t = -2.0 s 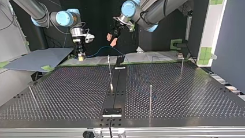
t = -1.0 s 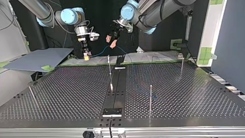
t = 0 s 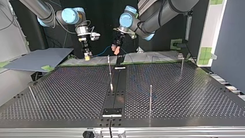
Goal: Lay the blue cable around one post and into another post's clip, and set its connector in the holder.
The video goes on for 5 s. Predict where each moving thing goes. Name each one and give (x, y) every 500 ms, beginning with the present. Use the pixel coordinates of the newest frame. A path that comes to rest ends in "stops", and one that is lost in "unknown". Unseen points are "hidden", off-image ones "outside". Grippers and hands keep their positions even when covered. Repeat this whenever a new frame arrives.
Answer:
blue cable with connector: (134, 66) (134, 66) (137, 64) (138, 63) (137, 64) (135, 65) (133, 66) (132, 67) (133, 67) stops
robot's left gripper: (116, 49) (116, 49) (119, 48) (121, 46) (119, 48) (118, 49) (116, 52) (116, 56) (119, 58) (122, 58) (123, 60)
robot's right gripper: (89, 58) (88, 58) (88, 54) (86, 53) (82, 55) (78, 56) stops

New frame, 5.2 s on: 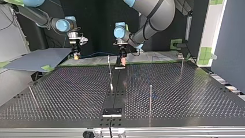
blue cable with connector: (133, 69) (131, 70) (130, 71) (130, 71) (129, 72) (127, 71) (126, 70) stops
robot's left gripper: (123, 61) (124, 63) (124, 65) (124, 66) (124, 67) (121, 64) (118, 60) (118, 56) (112, 56) (111, 55) (110, 55)
robot's right gripper: (78, 57) (76, 58) (73, 59) (73, 60) (70, 62) (71, 62) stops

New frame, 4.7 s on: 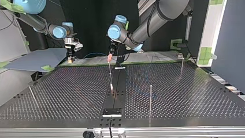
robot's left gripper: (111, 55) (110, 55) (111, 55) (110, 55) (111, 55) (115, 56) (123, 53) (129, 58) (137, 63) (138, 68) (145, 72)

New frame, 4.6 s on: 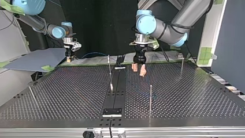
robot's left gripper: (139, 68) (146, 74) (142, 78) (150, 87) (154, 89) stops
robot's right gripper: (70, 60) (70, 60) (70, 60) (70, 60) (70, 60) (70, 60) (70, 60) (67, 61) (66, 64) (62, 72) (50, 82)

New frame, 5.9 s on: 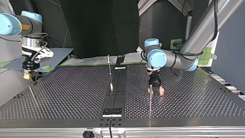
robot's right gripper: (31, 75) (30, 70) (28, 70) (32, 76) (30, 80) (36, 77) (31, 78) (29, 80) (31, 79) stops

